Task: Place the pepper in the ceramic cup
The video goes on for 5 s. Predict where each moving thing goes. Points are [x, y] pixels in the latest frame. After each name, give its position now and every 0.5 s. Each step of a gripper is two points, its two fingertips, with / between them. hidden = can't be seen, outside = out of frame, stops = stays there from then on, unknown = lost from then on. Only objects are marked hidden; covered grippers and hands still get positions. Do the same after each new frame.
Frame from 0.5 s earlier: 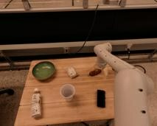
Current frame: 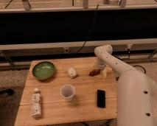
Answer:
dark red pepper: [95, 73] [92, 74] [89, 76] [87, 78] [84, 79] [81, 81] [79, 83] [76, 84] [73, 86] [71, 88] [71, 88]
robot's right gripper: [103, 78]/[92, 70] [100, 78]/[93, 72] [97, 75]/[96, 74] [97, 74]/[96, 74] [96, 74]/[96, 73] [95, 73]/[94, 73] [92, 76]/[92, 76] [86, 80]/[85, 79] [77, 84]/[76, 84] [72, 86]/[71, 85] [72, 86]/[71, 86]

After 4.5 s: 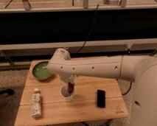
dark red pepper: [71, 88] [71, 88] [71, 88] [72, 88] [72, 89] [73, 89] [73, 89] [73, 89] [74, 90] [73, 90] [71, 90]

